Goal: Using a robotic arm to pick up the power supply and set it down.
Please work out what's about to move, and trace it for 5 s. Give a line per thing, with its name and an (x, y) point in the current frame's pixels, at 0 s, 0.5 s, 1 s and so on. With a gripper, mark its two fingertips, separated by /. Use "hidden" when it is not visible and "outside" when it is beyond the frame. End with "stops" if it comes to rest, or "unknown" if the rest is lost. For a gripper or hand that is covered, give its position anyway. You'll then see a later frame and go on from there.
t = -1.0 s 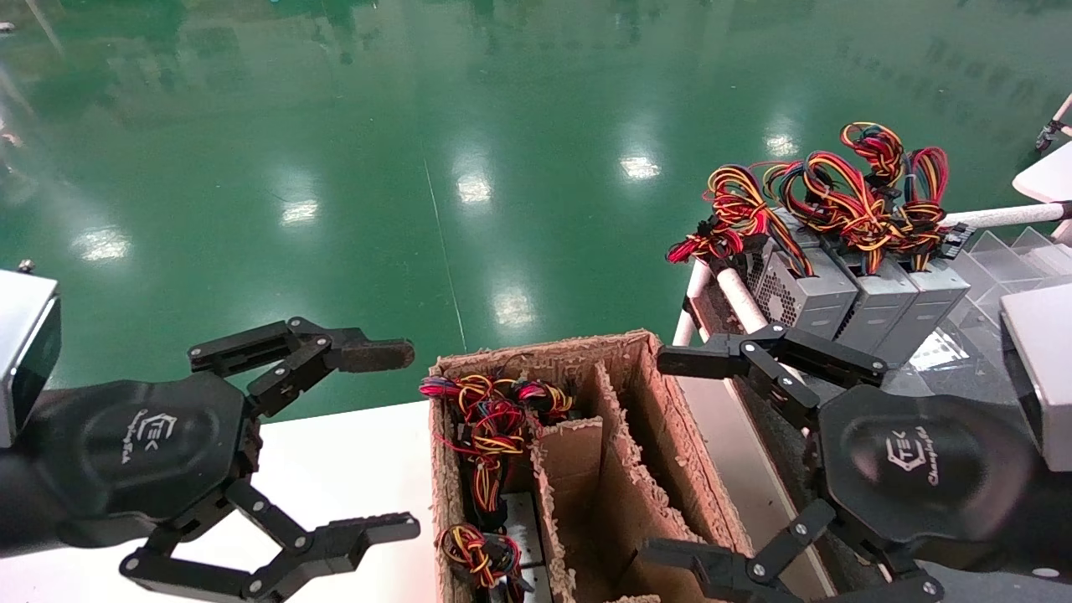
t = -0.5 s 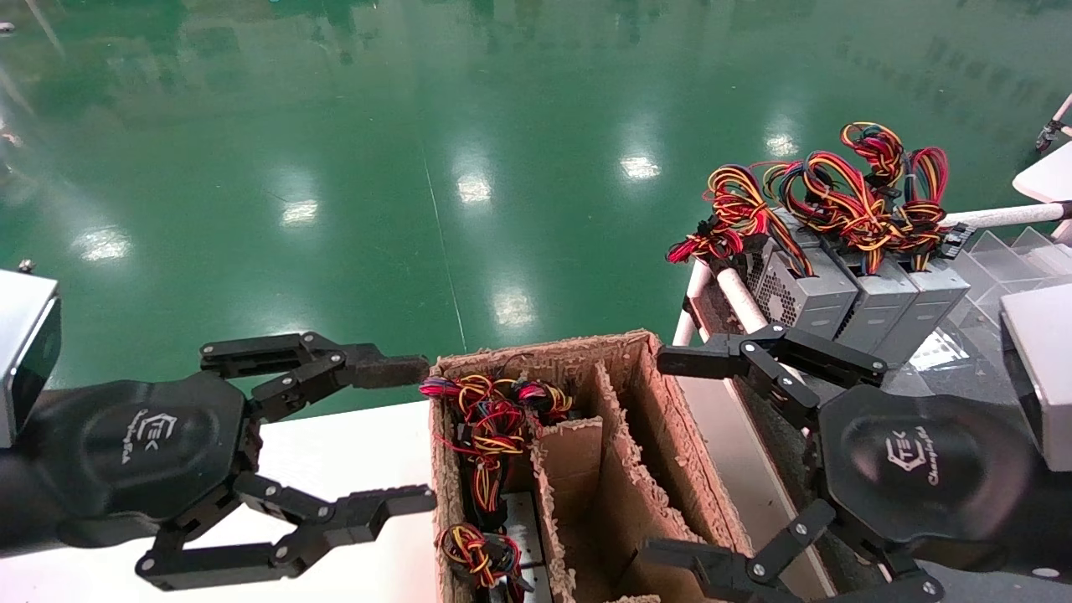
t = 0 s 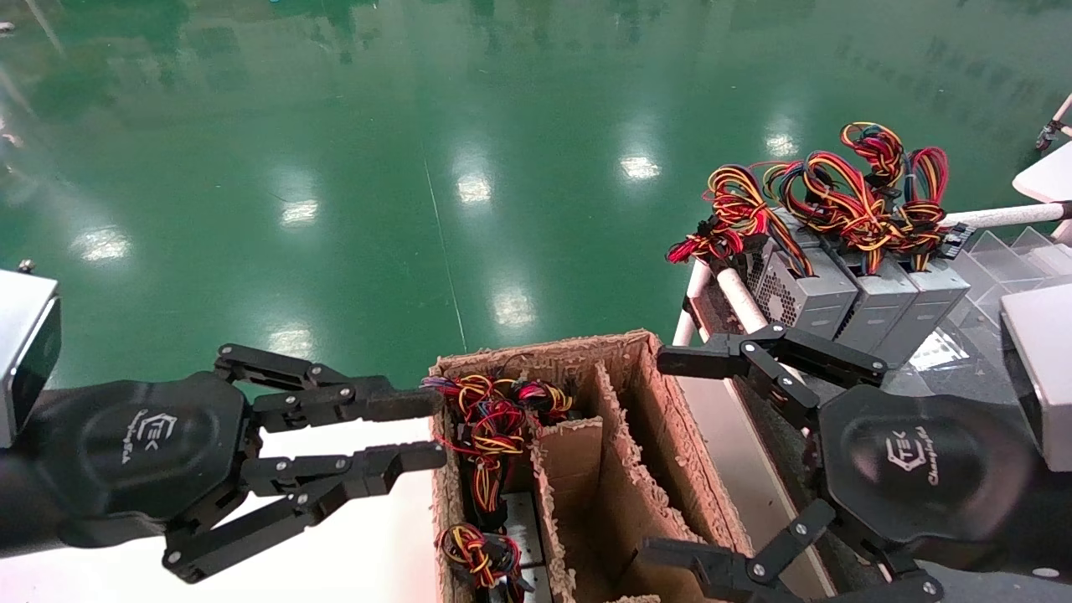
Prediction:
grey power supply with coloured cables: (511, 585) (511, 585) (511, 585) (511, 585) (511, 585) (511, 585) (511, 585) (507, 581) (513, 559) (529, 511) (593, 372)
robot's left gripper: (439, 468)/(439, 396) (444, 439)/(444, 421) (444, 437)/(444, 423) (440, 462)/(440, 400) (424, 505)/(426, 368) (408, 531)/(412, 353) stops
robot's right gripper: (647, 546)/(656, 395) (647, 546)/(656, 395) (647, 542)/(658, 398) (640, 542)/(655, 421) (563, 601)/(579, 494) outside/(503, 535) outside/(483, 543) (465, 586)/(471, 552) (477, 508)/(480, 496) (532, 385)/(535, 377) (645, 228)/(648, 219)

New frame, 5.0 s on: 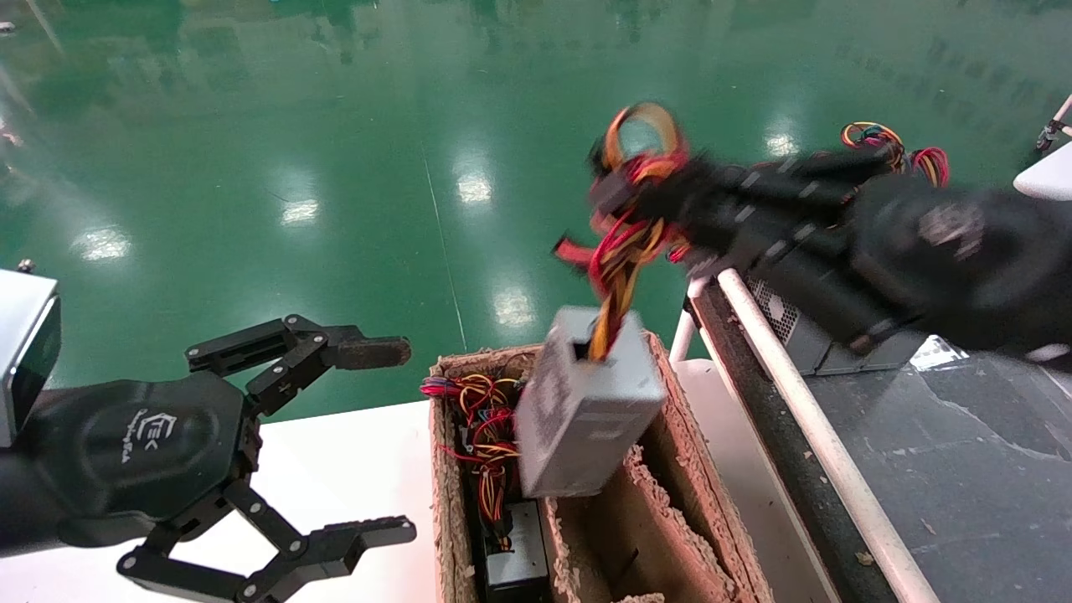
grey power supply with coloured cables: (593, 372) (776, 357) (859, 357) (875, 365) (880, 365) (853, 343) (844, 346) (836, 355) stops
robot's right gripper: (645, 228)/(648, 219) (862, 189)/(866, 180) outside (1043, 277)/(1048, 271) (949, 244)/(953, 239) (905, 217)/(909, 212) (890, 236)/(894, 228) (886, 250)/(900, 228) (868, 248)/(898, 198) (812, 291)/(844, 217) (749, 353)/(773, 263)

